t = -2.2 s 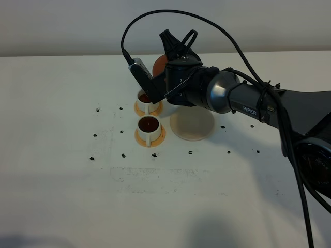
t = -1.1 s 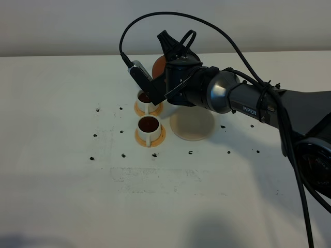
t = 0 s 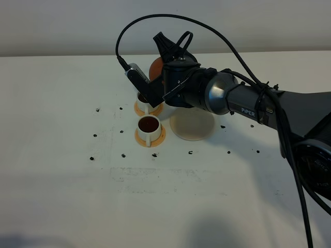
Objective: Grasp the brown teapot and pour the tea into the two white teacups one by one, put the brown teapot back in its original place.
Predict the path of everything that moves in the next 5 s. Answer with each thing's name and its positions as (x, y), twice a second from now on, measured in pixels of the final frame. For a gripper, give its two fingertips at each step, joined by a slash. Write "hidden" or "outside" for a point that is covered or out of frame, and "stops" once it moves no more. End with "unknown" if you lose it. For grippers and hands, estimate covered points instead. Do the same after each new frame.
brown teapot: (167, 74) (167, 74) (167, 74) (164, 67) (149, 57) (116, 72) (107, 83) (110, 98) (114, 112) (105, 99) (114, 84)
black robot gripper: (182, 76)/(178, 69) (182, 76)/(178, 69) (182, 77)/(179, 69) (178, 72)/(178, 64) (165, 66)/(168, 58) (134, 87)/(140, 81) (123, 101)/(130, 96) (125, 116)/(131, 111) (127, 129)/(134, 124) (120, 116)/(127, 111) (130, 103)/(137, 98)

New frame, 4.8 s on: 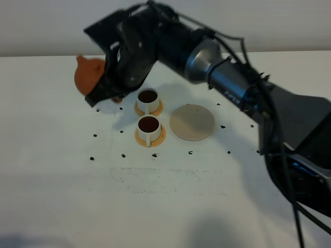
brown teapot: (95, 79) (135, 90) (175, 102) (197, 110) (195, 113) (194, 115) stops
black robot gripper: (112, 97)/(119, 91) (149, 110)/(157, 106) (186, 124)/(194, 120) (206, 132)/(214, 129) (204, 134)/(212, 130) (202, 135)/(211, 132) (202, 135)/(210, 132) (202, 131)/(213, 128) (218, 129)/(237, 125) (258, 149)/(277, 148) (297, 176)/(316, 177)

